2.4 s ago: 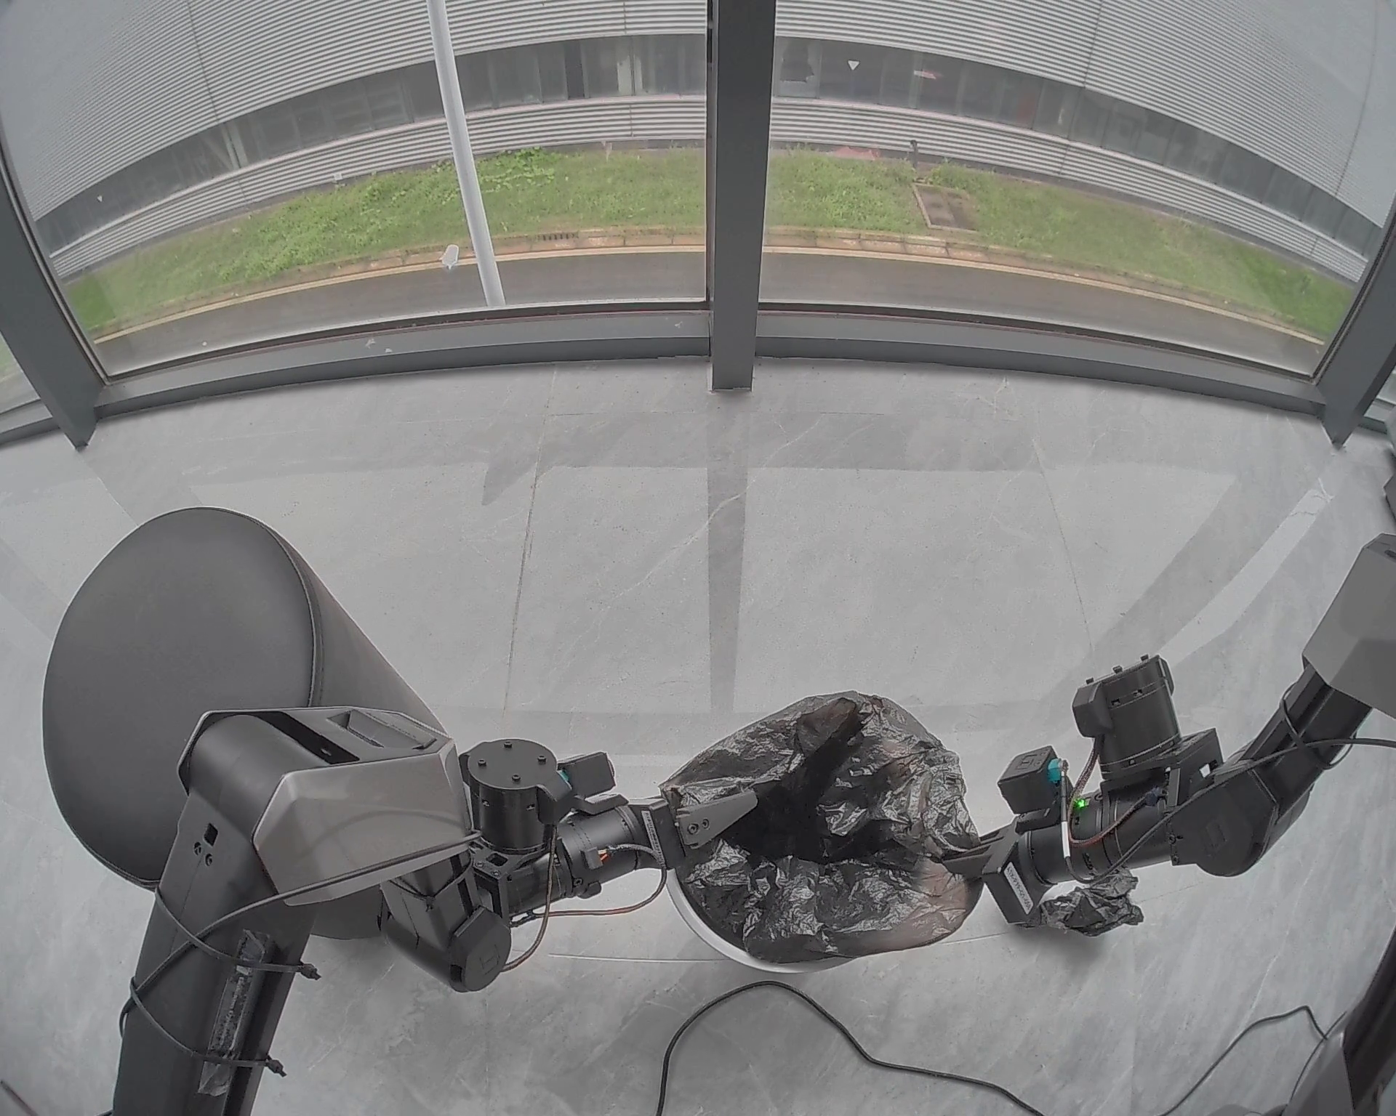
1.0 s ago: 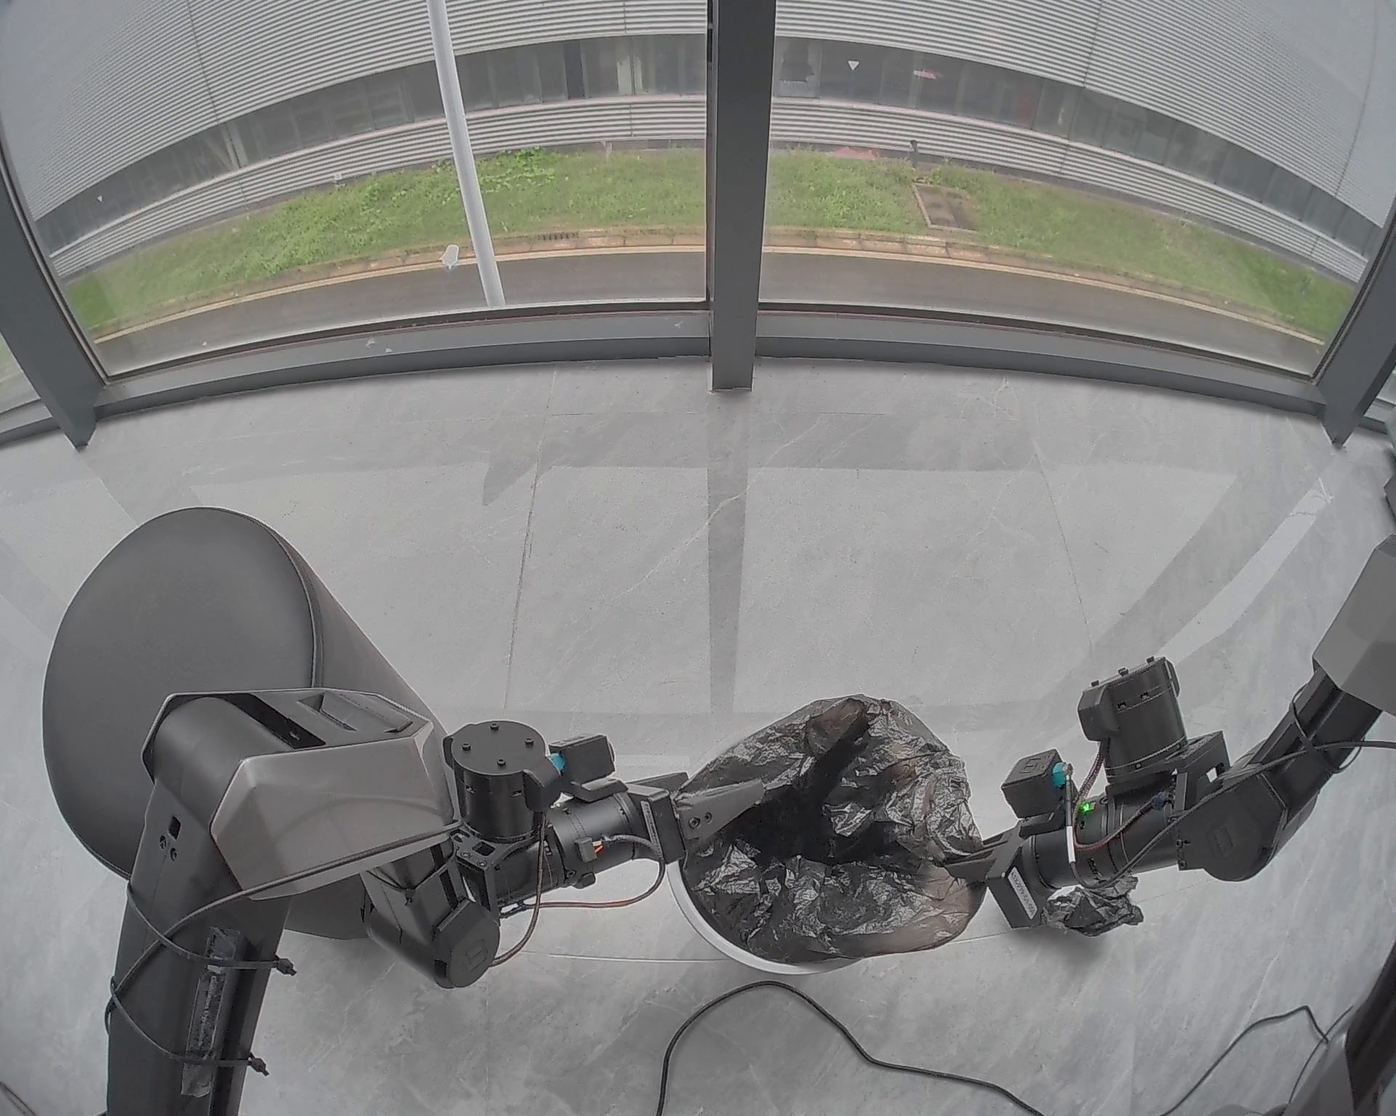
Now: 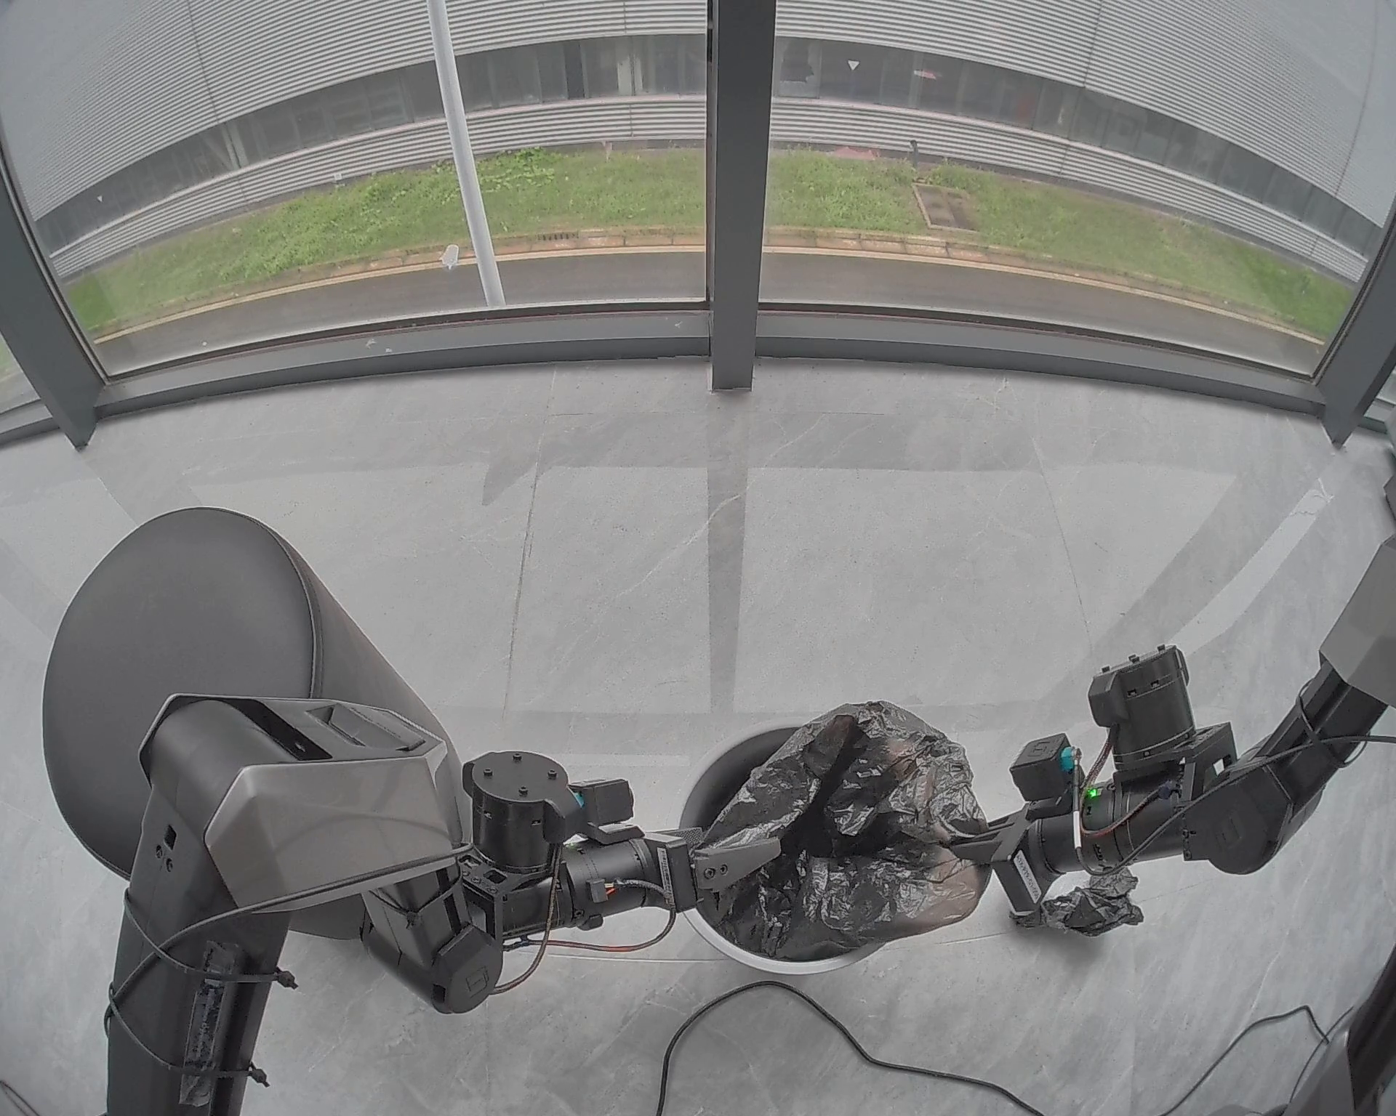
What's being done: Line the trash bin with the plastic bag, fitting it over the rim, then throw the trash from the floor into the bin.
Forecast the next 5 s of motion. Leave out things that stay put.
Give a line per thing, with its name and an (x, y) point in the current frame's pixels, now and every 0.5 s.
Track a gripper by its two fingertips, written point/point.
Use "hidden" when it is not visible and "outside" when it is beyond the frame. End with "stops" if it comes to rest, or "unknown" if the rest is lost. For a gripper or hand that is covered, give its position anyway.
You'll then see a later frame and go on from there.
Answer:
black plastic bag: (844, 833) (846, 826) (820, 804) (832, 754) (840, 711) (859, 658) (859, 623) (855, 580) (851, 549) (851, 540) (840, 540)
robot's left gripper: (703, 831)/(776, 842) (726, 806)/(803, 818) (698, 724)/(774, 730) (675, 738)/(738, 715) (688, 757)/(723, 699) (682, 805)/(713, 735) (717, 752)/(715, 651) (724, 715)/(694, 605) (721, 653)/(666, 543) (733, 635)/(673, 525) (739, 615)/(670, 504)
robot's right gripper: (957, 838)/(960, 835) (946, 822)/(949, 819) (890, 775)/(892, 770) (901, 671)/(903, 666) (919, 629)/(922, 623) (934, 583)/(937, 577) (942, 512)/(945, 507) (936, 456)/(939, 451) (926, 417)/(929, 413) (926, 390)/(929, 386) (910, 388)/(913, 384)

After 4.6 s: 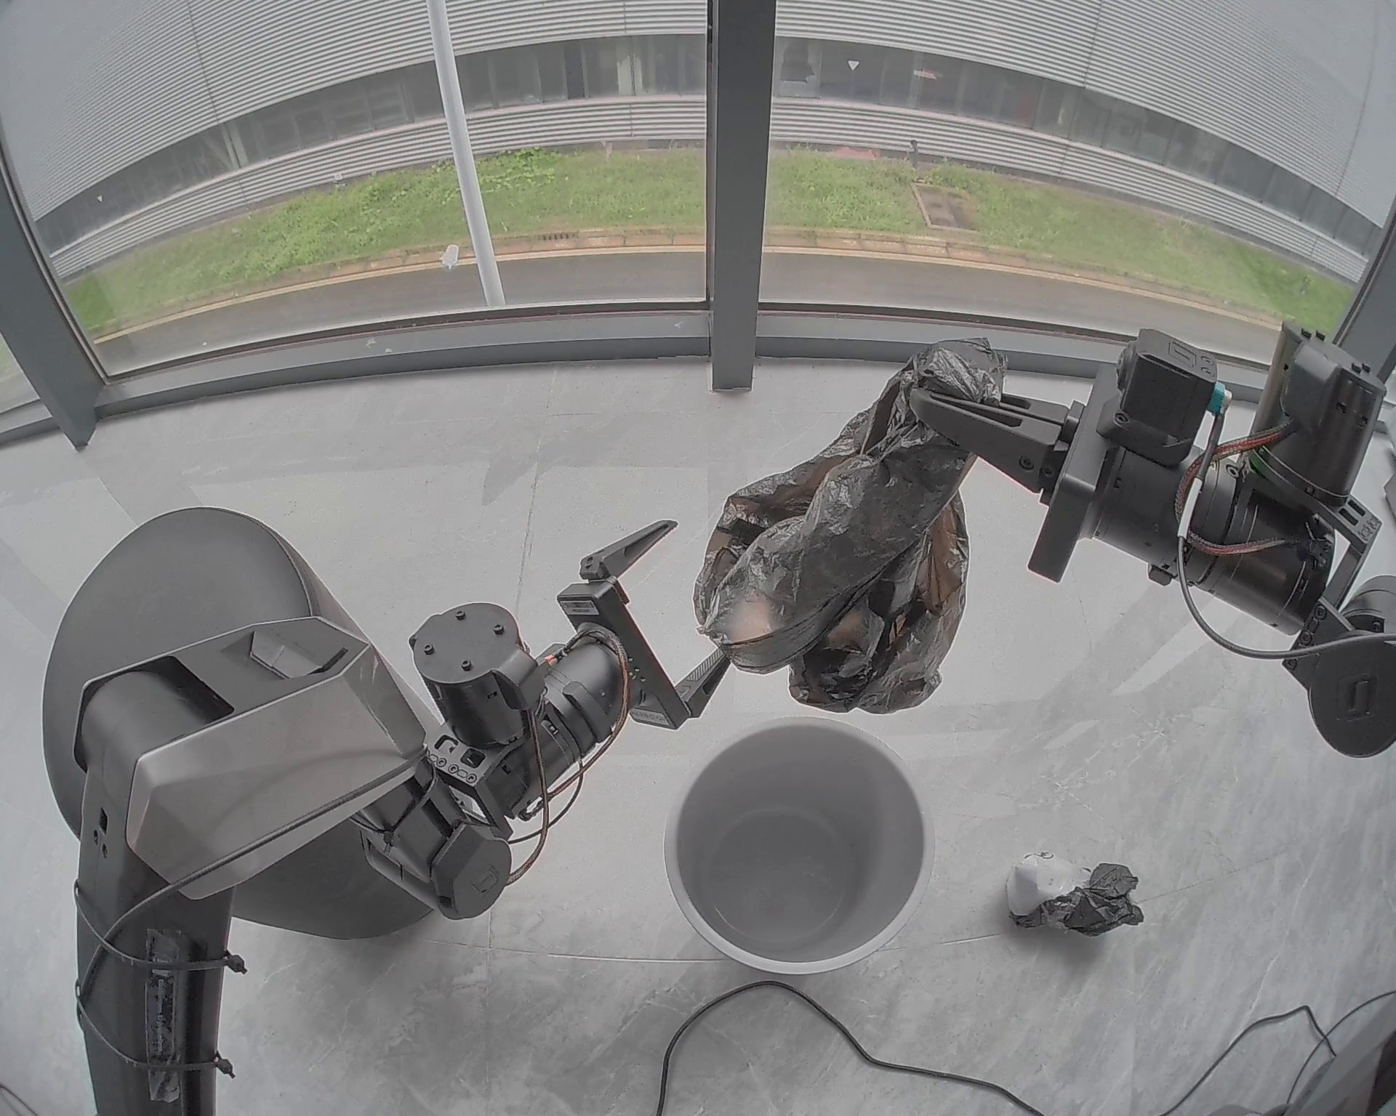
black plastic bag: (851, 538) (838, 541) (839, 549) (840, 556) (839, 575) (838, 597) (835, 643) (829, 726) (820, 777) (809, 807) (808, 826)
robot's left gripper: (735, 634)/(674, 524) (737, 611)/(667, 500) (723, 569)/(651, 459) (750, 579)/(696, 463) (764, 586)/(745, 504) (756, 567)/(755, 562) (782, 663)/(784, 662) (770, 765)/(773, 766) (832, 773)/(835, 774) (764, 805)/(767, 806) (727, 803)/(730, 803)
robot's right gripper: (926, 386)/(929, 383) (909, 388)/(913, 384) (905, 394)/(908, 390) (913, 416)/(916, 412) (930, 424)/(933, 419) (934, 428)/(937, 424) (921, 584)/(923, 579) (902, 680)/(904, 676) (930, 665)/(933, 661) (875, 744)/(878, 740) (802, 817)/(805, 813)

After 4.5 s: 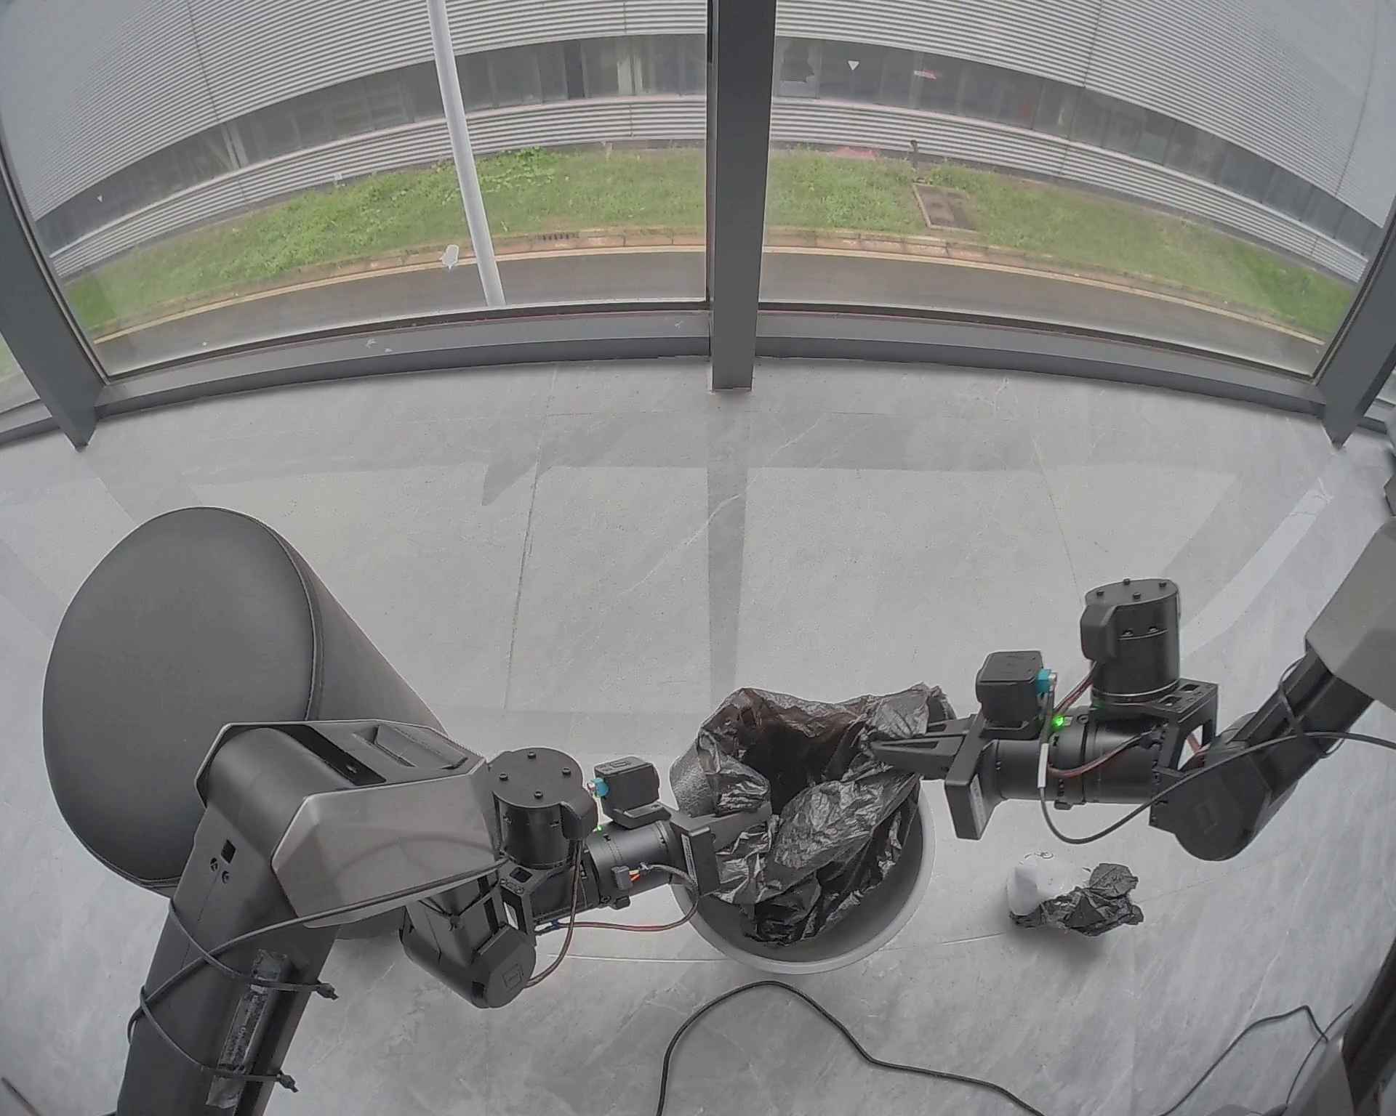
black plastic bag: (809, 807) (808, 826) (807, 845) (806, 859) (801, 870) (798, 870) (794, 867) (789, 864) stops
gray round trash bin: (798, 846) (798, 846) (798, 846) (798, 846) (797, 848) (797, 850) (798, 850) (800, 850) (791, 856) (776, 866) (770, 870)
robot's left gripper: (764, 805)/(767, 806) (727, 803)/(730, 803) (731, 856)/(734, 857) (757, 878)/(760, 878) (753, 872)/(757, 873) (755, 863)/(758, 864) (756, 859)/(759, 860) (758, 852)/(762, 853) (757, 849)/(760, 850) (756, 849)/(759, 850) (755, 835)/(758, 835)
robot's right gripper: (875, 744)/(878, 740) (802, 817)/(805, 813) (894, 872)/(897, 868) (906, 935)/(908, 931) (895, 973)/(955, 903) (955, 905)/(1030, 854) (893, 845)/(979, 799) (848, 798)/(936, 759) (841, 792)/(920, 756) (871, 785)/(875, 783) (882, 772)/(886, 770)

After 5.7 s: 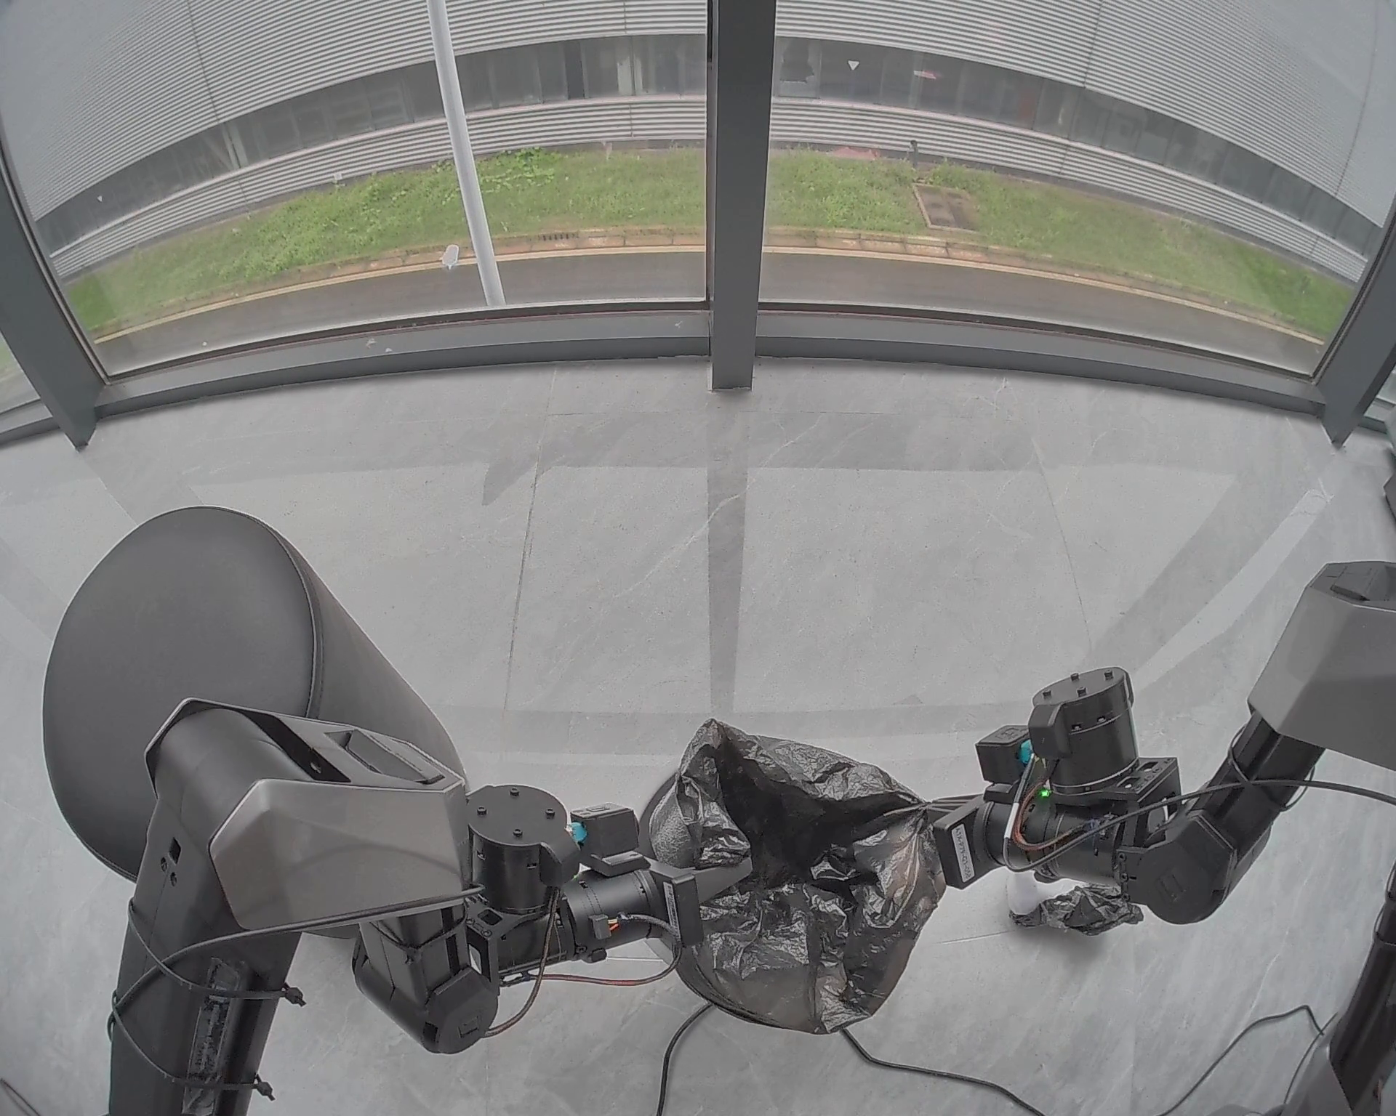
black plastic bag: (796, 874) (770, 886) (756, 891) (752, 888) (741, 882) (718, 893) (737, 907) stops
gray round trash bin: (770, 874) (758, 876) (752, 876) (750, 876) (742, 877) (720, 891) (737, 905) stops
robot's left gripper: (745, 860)/(749, 861) (704, 875)/(707, 876) (673, 852)/(676, 853) (674, 848)/(677, 848) (618, 854)/(695, 862) (593, 840)/(670, 847) (639, 832)/(717, 846) (625, 805)/(704, 819) (579, 842)/(659, 865) (564, 833)/(643, 847) (541, 818)/(617, 827)
robot's right gripper: (933, 804)/(937, 802) (922, 861)/(925, 858) (884, 888)/(948, 841) (879, 875)/(964, 808) (871, 869)/(956, 802) (870, 868)/(956, 801) (843, 892)/(929, 819) (831, 872)/(916, 795) (795, 849)/(872, 761) (784, 822)/(860, 745) (816, 771)/(893, 705)

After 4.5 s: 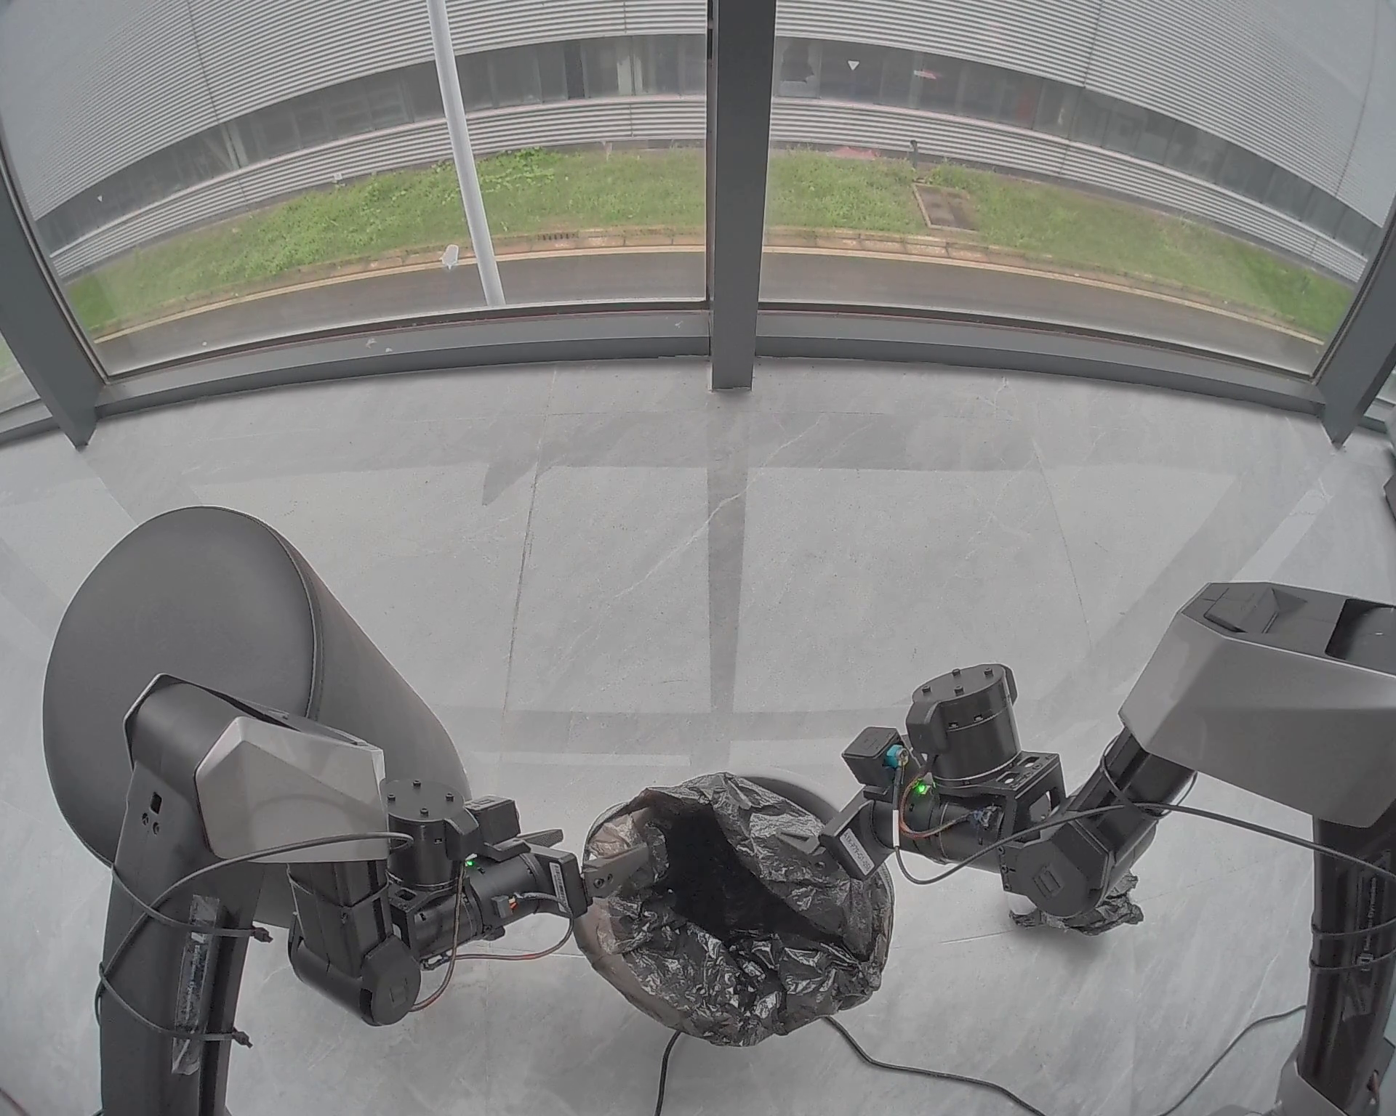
black plastic bag: (737, 907) (742, 904) (747, 901) (748, 900) (748, 900) (748, 900) (751, 912) (756, 927) (762, 899) (771, 829) (773, 795)
gray round trash bin: (737, 905) (743, 904) (749, 903) (750, 902) (750, 902) (750, 902) (752, 913) (756, 927) (762, 901) (772, 835) (774, 801)
robot's left gripper: (564, 833)/(643, 847) (541, 818)/(617, 827) (542, 823)/(617, 833) (539, 833)/(614, 842) (519, 859)/(595, 869) (528, 907)/(605, 919) (526, 910)/(604, 923) (526, 909)/(603, 921) (522, 915)/(600, 928) stops
robot's right gripper: (784, 822)/(860, 745) (816, 771)/(893, 705) (822, 744)/(901, 681) (842, 805)/(918, 738) (845, 866)/(918, 794) (831, 860)/(904, 794) (838, 845)/(880, 811) (849, 841)/(857, 834) (849, 805)/(858, 798) (866, 741)/(876, 736) (877, 723)/(887, 719)

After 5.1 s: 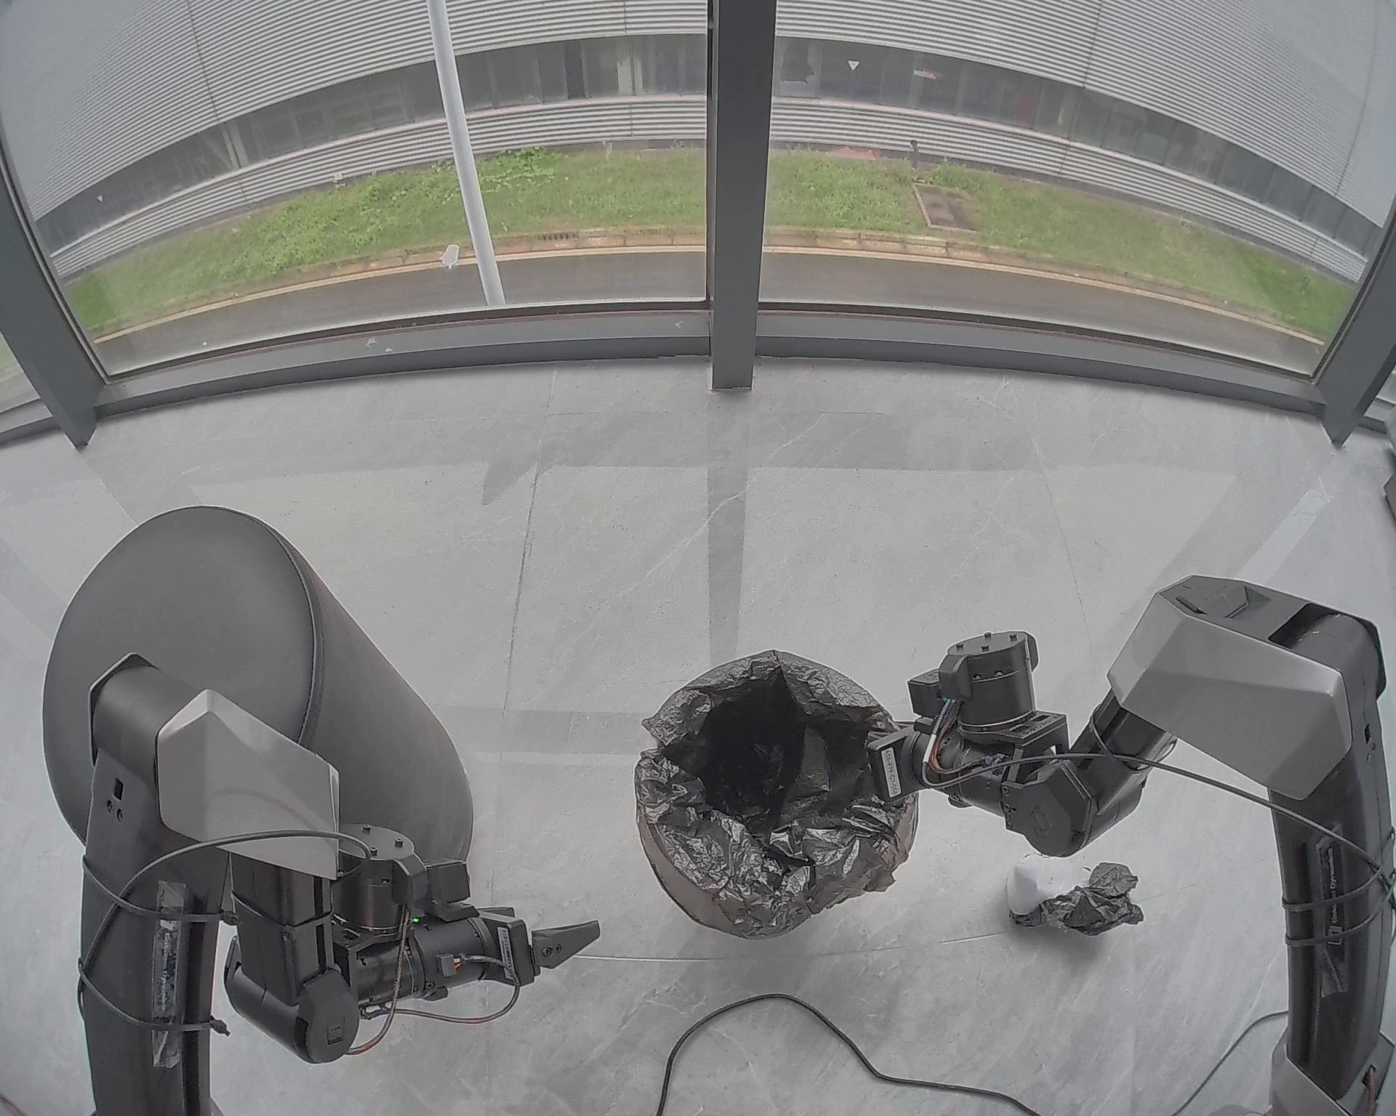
black plastic bag: (774, 791) (774, 791) (774, 785) (772, 736) (770, 695) stops
gray round trash bin: (774, 798) (774, 798) (774, 791) (771, 744) (768, 704) stops
robot's left gripper: (517, 914)/(596, 928) (517, 910)/(596, 924) (553, 902)/(636, 919) (544, 904)/(632, 922) (545, 898)/(636, 917) (535, 884)/(627, 902) (519, 888)/(609, 905) (499, 893)/(589, 907) (480, 897)/(568, 909) stops
robot's right gripper: (875, 729)/(891, 722) (845, 746)/(931, 711) (888, 732)/(978, 695) (884, 743)/(976, 701) (847, 793)/(940, 736) (954, 770)/(1013, 729) (918, 751)/(922, 748) (881, 733)/(884, 730) (869, 743)/(873, 740) (901, 739)/(905, 736) (1046, 772)/(1108, 713)

